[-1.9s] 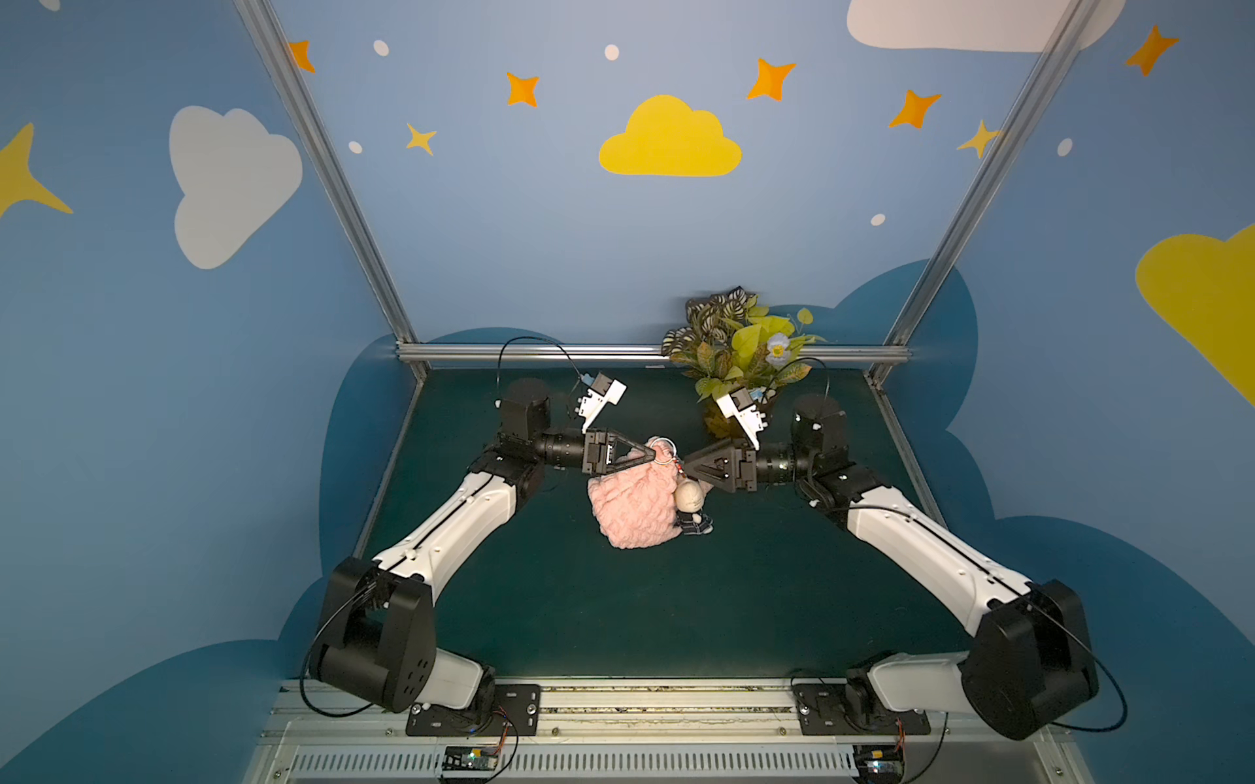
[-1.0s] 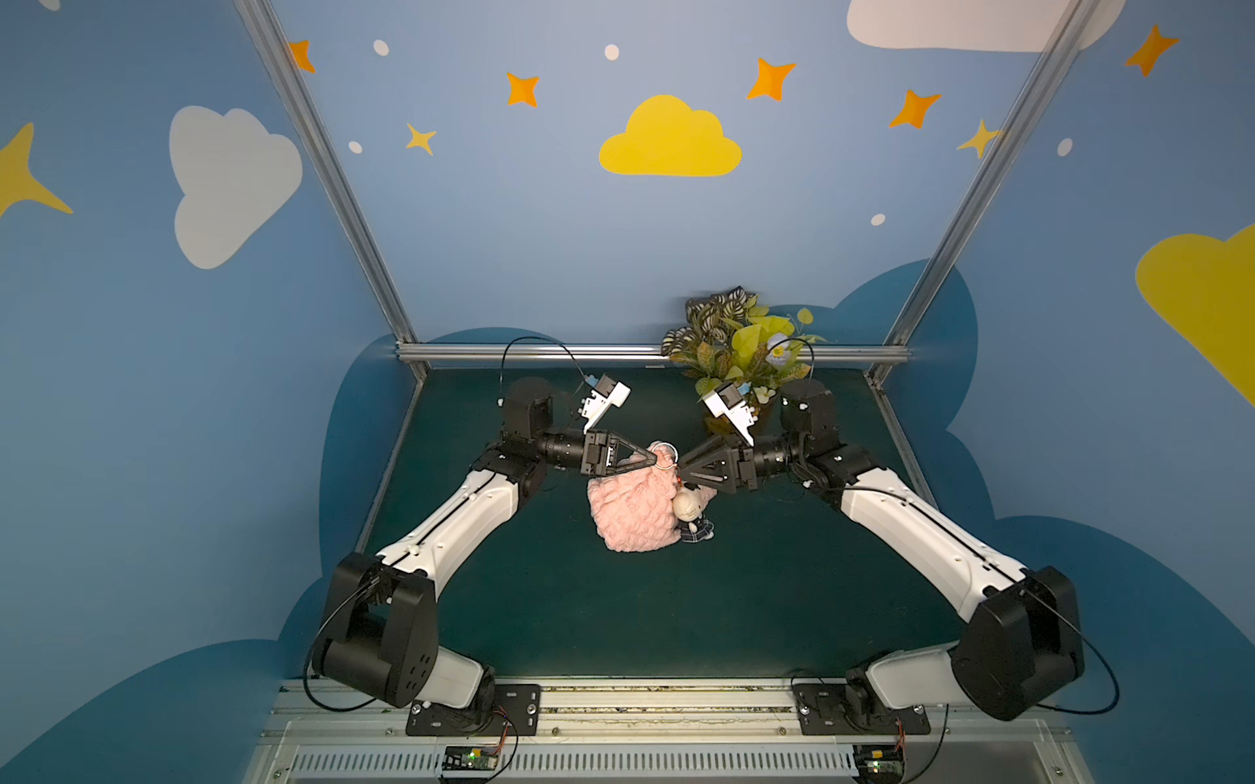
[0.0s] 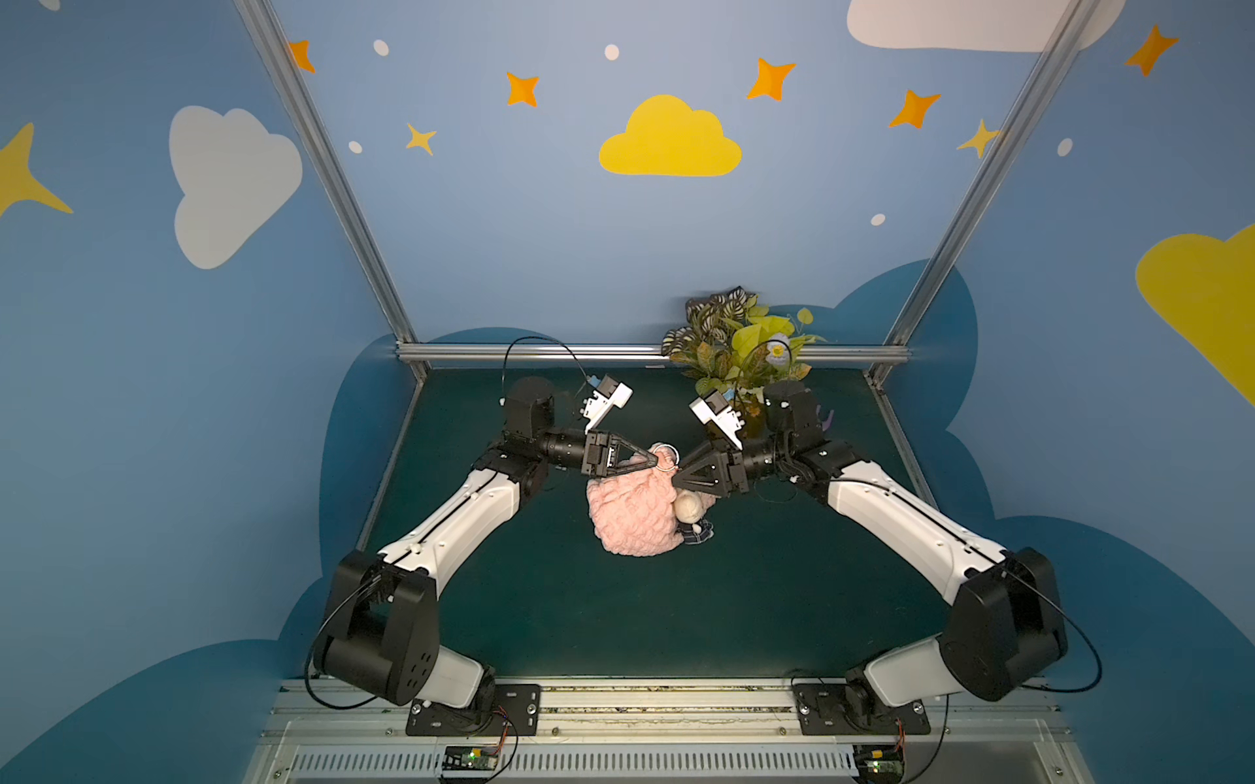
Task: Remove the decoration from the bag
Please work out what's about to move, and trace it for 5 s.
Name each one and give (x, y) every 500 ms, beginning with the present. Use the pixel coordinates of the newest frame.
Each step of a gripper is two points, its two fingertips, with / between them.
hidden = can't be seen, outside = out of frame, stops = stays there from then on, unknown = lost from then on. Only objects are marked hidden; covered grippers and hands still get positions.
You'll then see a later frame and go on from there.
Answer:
small doll keychain: (692, 515) (691, 514) (690, 512) (688, 510) (686, 506) (684, 498) (688, 486) (696, 483) (696, 488) (696, 496) (692, 506)
right gripper: (671, 482)/(671, 476) (671, 480)/(671, 474) (671, 477)/(671, 472) (671, 474)/(671, 470) (669, 468)/(669, 465) (667, 461)/(667, 457) (669, 451)/(669, 447) (679, 452)/(679, 448) (689, 453)/(689, 449) (700, 447)/(700, 442) (698, 447)/(696, 431)

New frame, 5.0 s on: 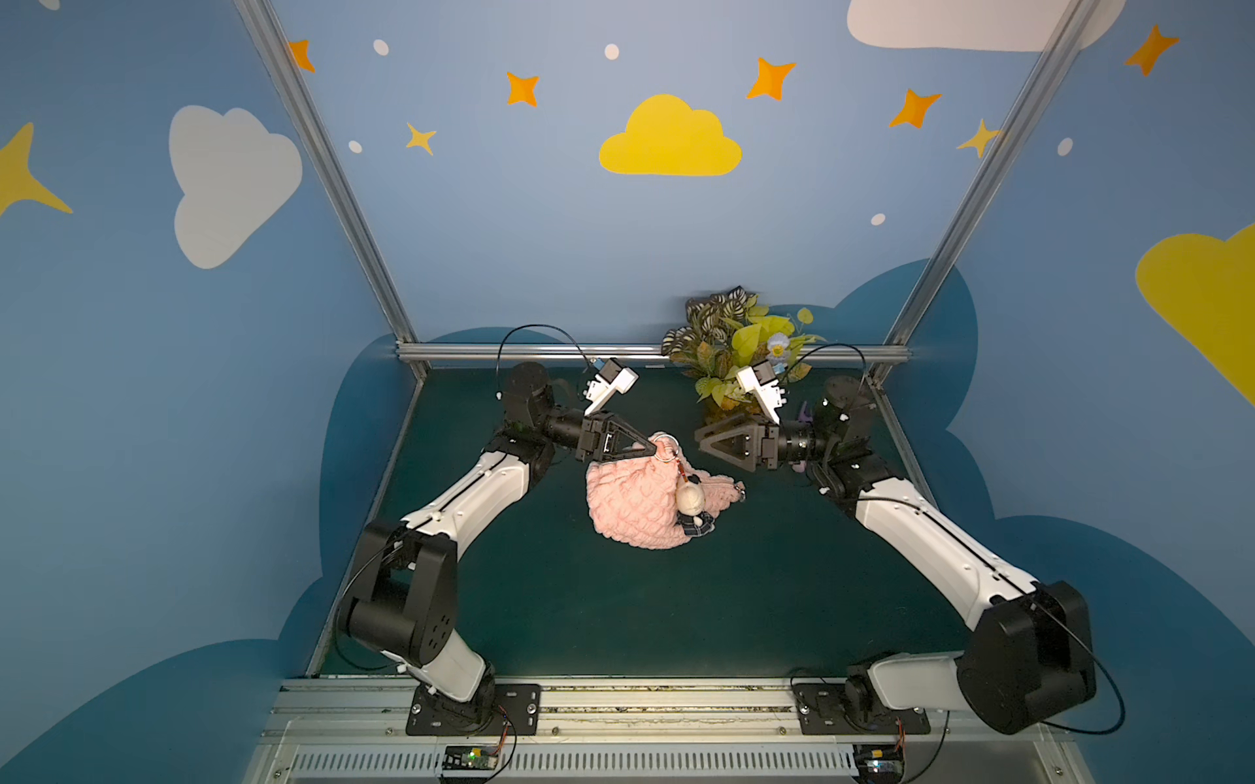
pink knitted bag: (649, 498) (653, 463) (649, 449) stops
small doll keychain: (692, 506) (692, 472) (692, 457) stops
left gripper: (657, 453)/(657, 449) (665, 419)/(665, 416) (665, 402)/(665, 398) stops
right gripper: (698, 447)/(696, 431) (684, 437)/(684, 425) (688, 414)/(688, 410) (688, 415)/(688, 410) stops

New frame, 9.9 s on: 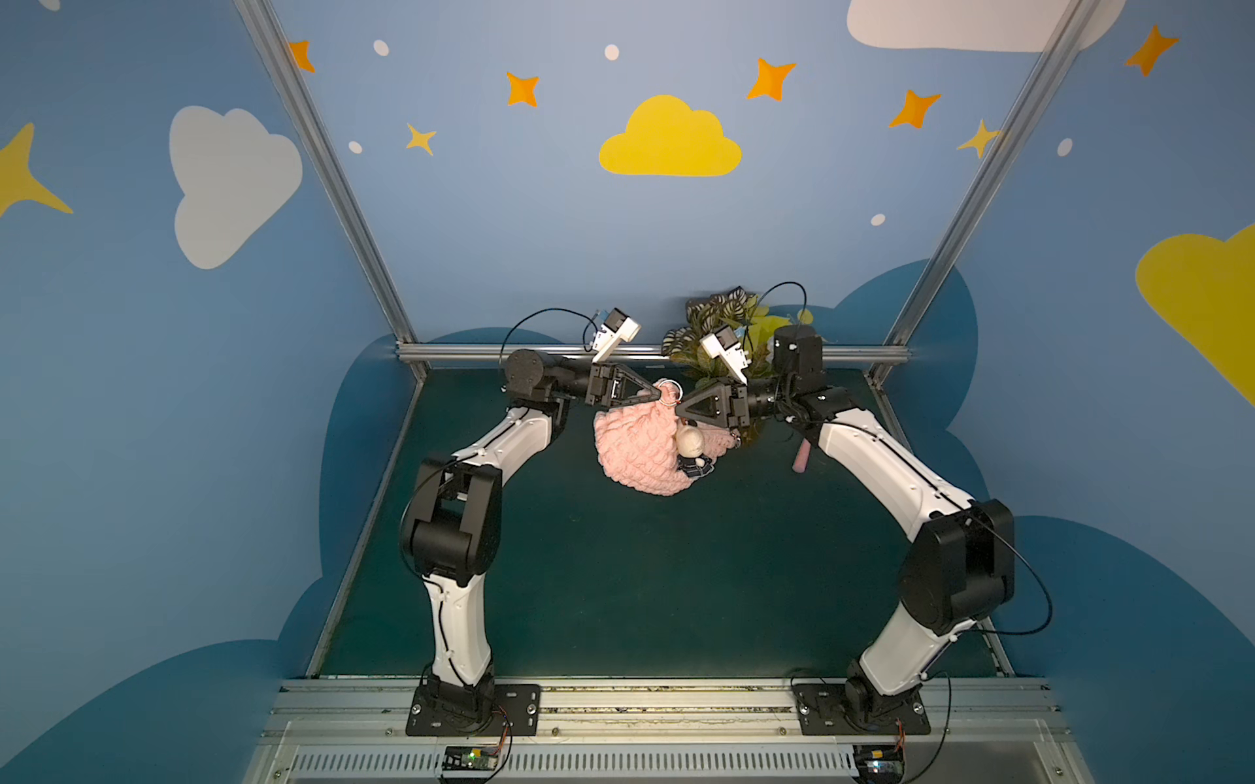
pink knitted bag: (647, 443) (647, 441) (647, 441) (646, 440) (639, 438) (653, 450) (639, 450) (653, 461) (655, 486) (638, 492) (637, 490)
small doll keychain: (692, 449) (688, 453) (688, 453) (691, 447) (688, 430) (723, 489) (743, 525) stops
left gripper: (661, 396)/(661, 392) (661, 396)/(661, 392) (663, 398)/(663, 394) (660, 396)/(660, 393) (656, 393)/(656, 389) (656, 400)/(656, 396) (641, 405)/(641, 401) (667, 416)/(665, 410) (647, 439)/(645, 434) (577, 452)/(594, 430) (536, 427)/(541, 396)
right gripper: (675, 412)/(677, 404) (675, 416)/(677, 408) (677, 414)/(677, 408) (675, 408)/(675, 402) (670, 391)/(670, 387) (683, 369)/(684, 363) (695, 394)/(696, 384) (714, 423)/(714, 410) (741, 440)/(745, 423) (771, 454)/(773, 425) (807, 464)/(811, 434)

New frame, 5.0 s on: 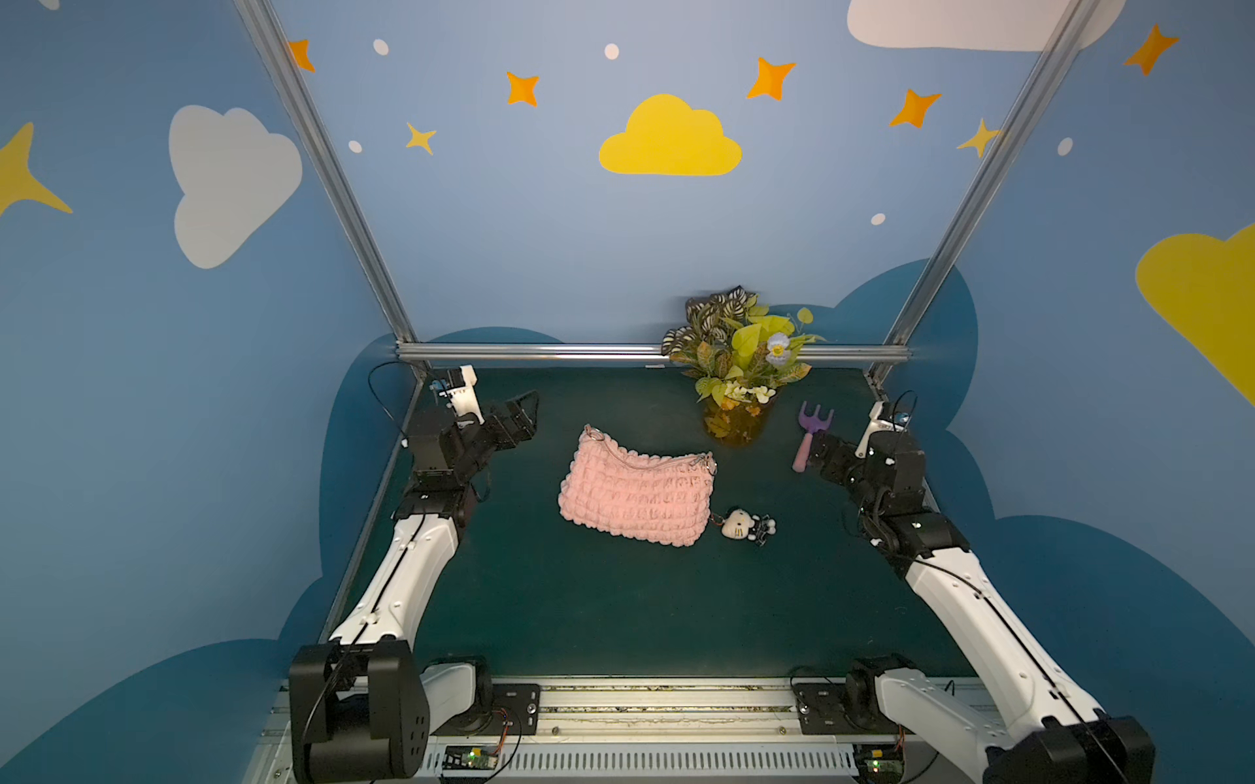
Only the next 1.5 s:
left gripper: (533, 425)/(537, 394) (526, 481)/(524, 454) (534, 510)/(531, 483) (547, 521)/(545, 494)
right gripper: (810, 465)/(814, 435) (808, 498)/(815, 472) (806, 511)/(813, 486) (802, 506)/(808, 482)

